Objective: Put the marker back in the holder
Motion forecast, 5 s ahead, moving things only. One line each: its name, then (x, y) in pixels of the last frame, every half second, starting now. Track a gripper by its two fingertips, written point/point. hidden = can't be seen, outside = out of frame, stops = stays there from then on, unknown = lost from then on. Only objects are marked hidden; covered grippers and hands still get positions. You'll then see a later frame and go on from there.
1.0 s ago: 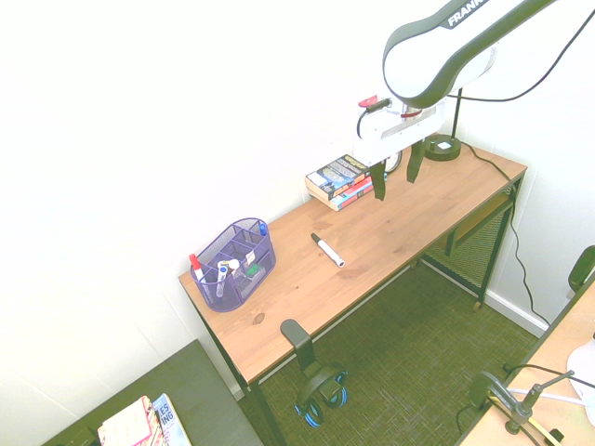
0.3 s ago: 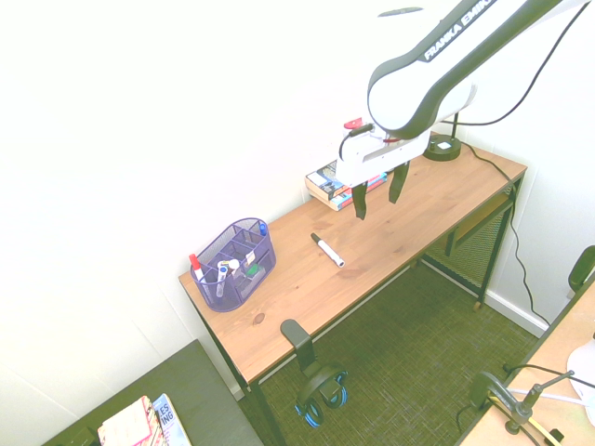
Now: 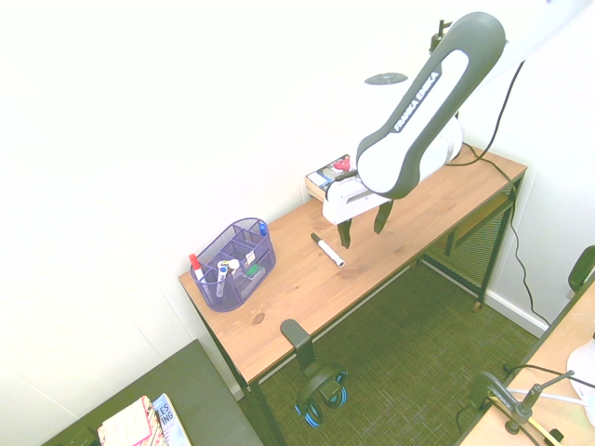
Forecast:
white marker with black cap: (327, 250) (327, 250) (327, 250) (329, 249) (331, 248) (304, 240) (244, 214) (217, 196) (222, 201) (243, 213) (246, 217)
robot gripper: (346, 247)/(377, 232) (326, 254)/(357, 241) (322, 260)/(352, 248) (330, 262)/(350, 254) (337, 264)/(347, 259) (310, 256)/(319, 252) (244, 226)/(255, 225) (214, 199)/(222, 204) (214, 194)/(219, 203) (233, 203)/(236, 212) (235, 208)/(238, 217)

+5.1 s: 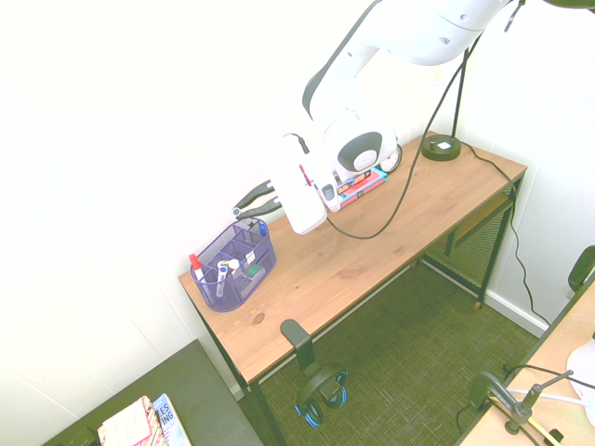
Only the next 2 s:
white marker with black cap: (245, 218) (233, 210) (229, 209) (232, 212) (234, 214)
robot gripper: (234, 209)/(238, 217) (219, 203)/(221, 212) (214, 202)/(217, 211) (218, 204)/(220, 213) (220, 205)/(222, 215)

